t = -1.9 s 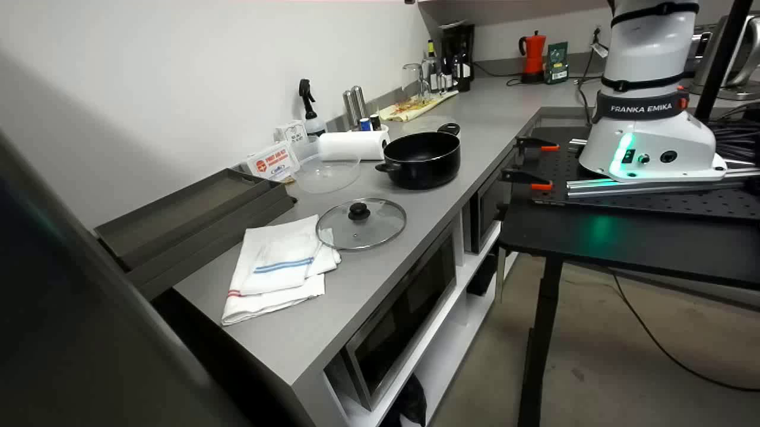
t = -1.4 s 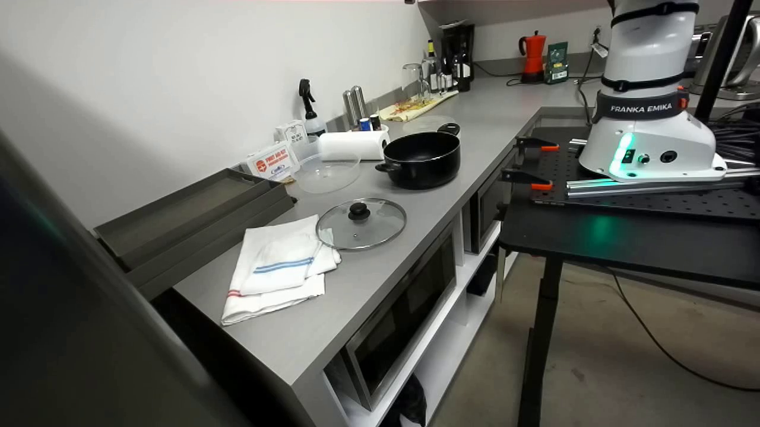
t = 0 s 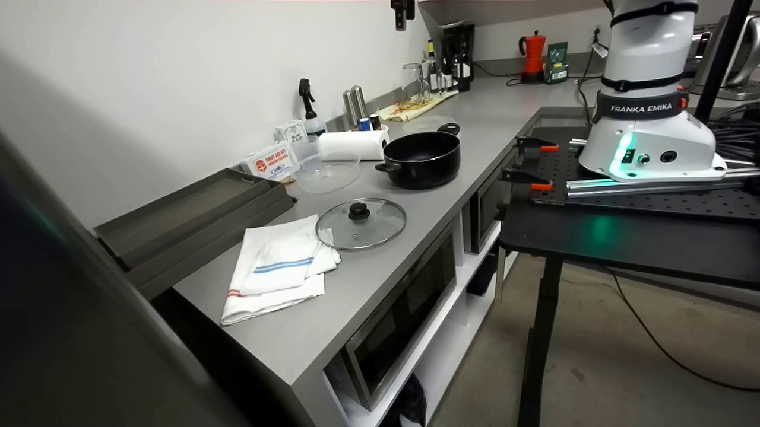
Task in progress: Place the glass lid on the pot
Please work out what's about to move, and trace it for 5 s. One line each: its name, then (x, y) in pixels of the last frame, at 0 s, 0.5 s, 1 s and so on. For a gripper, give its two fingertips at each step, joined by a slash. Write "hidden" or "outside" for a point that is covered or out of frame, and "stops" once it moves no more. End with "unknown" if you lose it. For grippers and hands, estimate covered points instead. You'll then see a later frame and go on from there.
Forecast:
gripper: (409, 19)/(400, 31) (387, 47)/(382, 59) (370, 74)/(368, 85) (355, 104)/(355, 115) (346, 128)/(345, 139) (342, 150)/(344, 162) (345, 169)/(350, 180) (349, 181)/(354, 192) (353, 197)/(359, 209) (354, 206)/(360, 218) (353, 209)/(357, 218)

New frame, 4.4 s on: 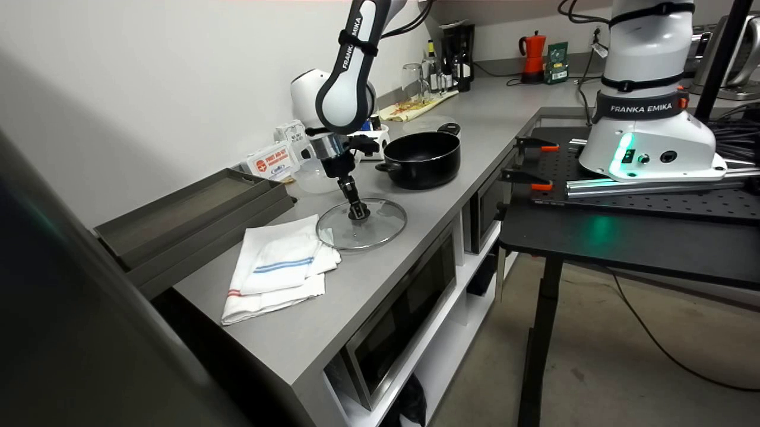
glass lid with black knob: (361, 223) (361, 222) (360, 221) (360, 221) (350, 209) (339, 195) (332, 180) (336, 165) (348, 152) (362, 143) (377, 142)
gripper: (354, 205)/(360, 217) (353, 209)/(358, 219) (352, 208)/(354, 214) (351, 207)/(354, 213) (345, 200)/(348, 206) (331, 182)/(334, 189) (324, 167)/(326, 174) (328, 149)/(328, 156) (342, 138)/(340, 145) (360, 129)/(356, 134) (376, 125)/(370, 129)

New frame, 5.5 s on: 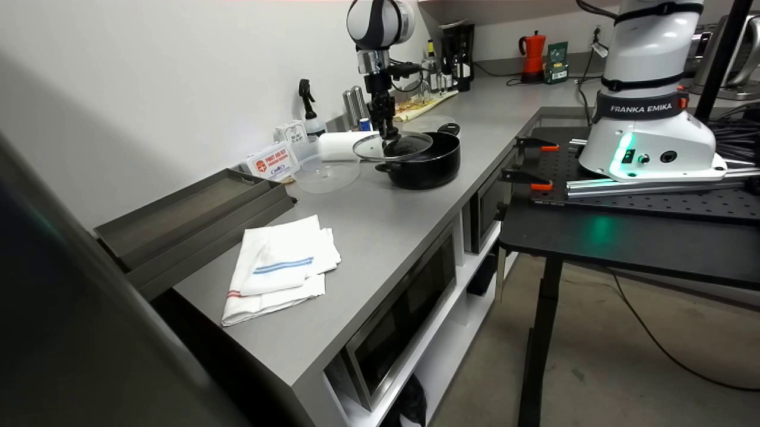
glass lid with black knob: (393, 145) (405, 147) (413, 140) (416, 141) stops
gripper: (391, 133)/(384, 136) (404, 134)/(398, 138) (412, 128)/(405, 131) (415, 128)/(408, 132) stops

